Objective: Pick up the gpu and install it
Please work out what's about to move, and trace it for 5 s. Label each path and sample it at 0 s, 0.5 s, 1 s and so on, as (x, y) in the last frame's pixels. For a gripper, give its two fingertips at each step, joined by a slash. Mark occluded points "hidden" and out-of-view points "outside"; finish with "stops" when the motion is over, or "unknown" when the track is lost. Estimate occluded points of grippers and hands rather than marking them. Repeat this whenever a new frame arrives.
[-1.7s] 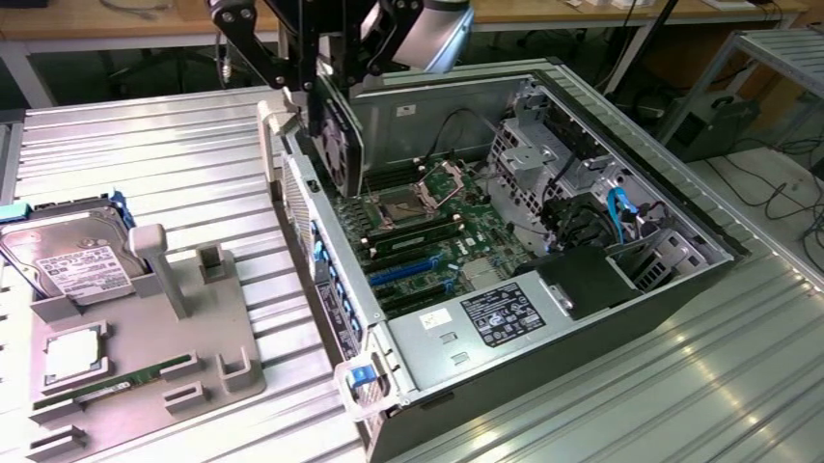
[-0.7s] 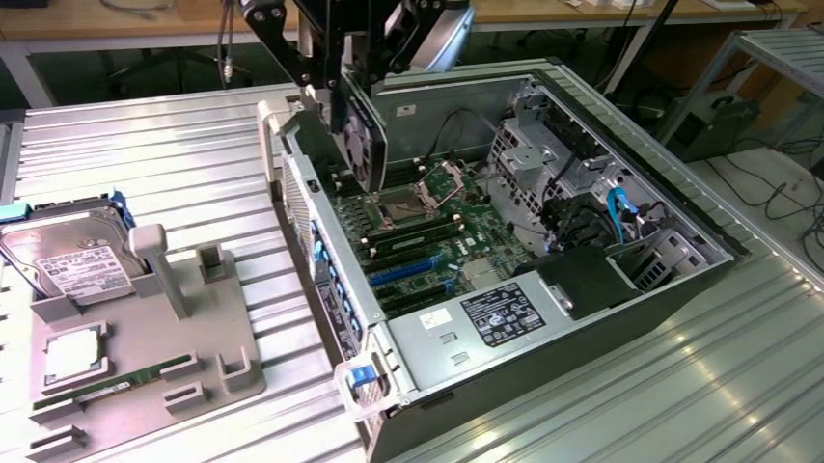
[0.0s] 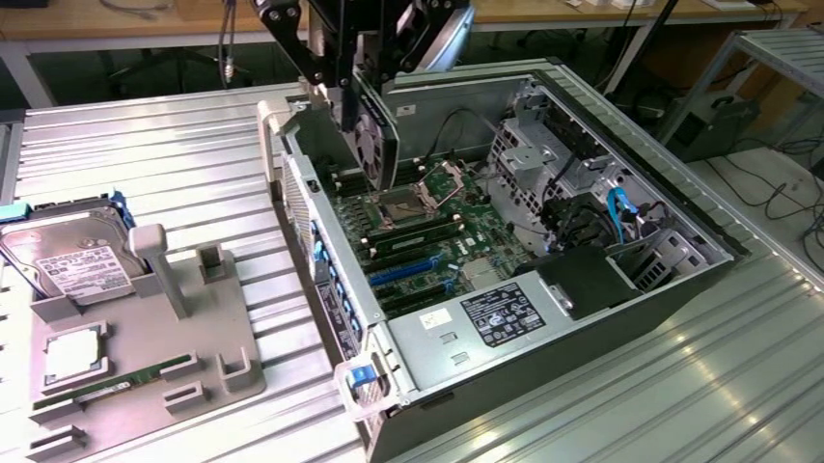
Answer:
graphics card with fan: (360, 117) (367, 115) (373, 114) (378, 113) (383, 113) (388, 112) (392, 111) (397, 111) (401, 110) (406, 109) (411, 107)
gripper: (367, 121)/(347, 125) (373, 120)/(352, 124) (378, 120)/(358, 123) (385, 119)/(365, 122) (389, 118)/(369, 122) (393, 118)/(373, 121) (397, 117)/(378, 121) (401, 117)/(382, 120) (404, 116)/(385, 120) (410, 115)/(391, 119) (415, 115)/(396, 118)

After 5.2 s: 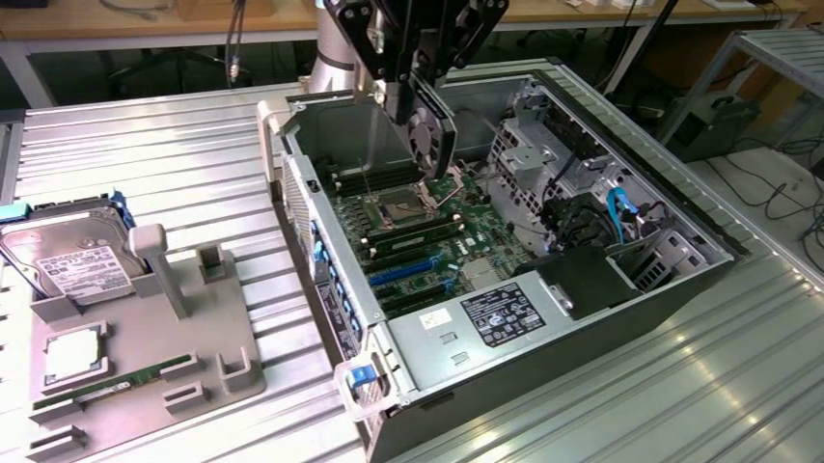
graphics card with fan: (413, 107) (421, 105) (426, 105) (431, 104) (438, 103) (446, 102) (453, 100) (461, 99) (468, 98) (475, 97) (483, 96)
gripper: (417, 114)/(398, 118) (425, 113)/(406, 117) (430, 113)/(412, 116) (436, 112)/(417, 115) (442, 111)/(425, 114) (450, 110)/(432, 113) (458, 109)/(440, 112) (465, 108)/(448, 111) (472, 107)/(455, 110) (477, 106)/(461, 110) (484, 105)/(467, 109)

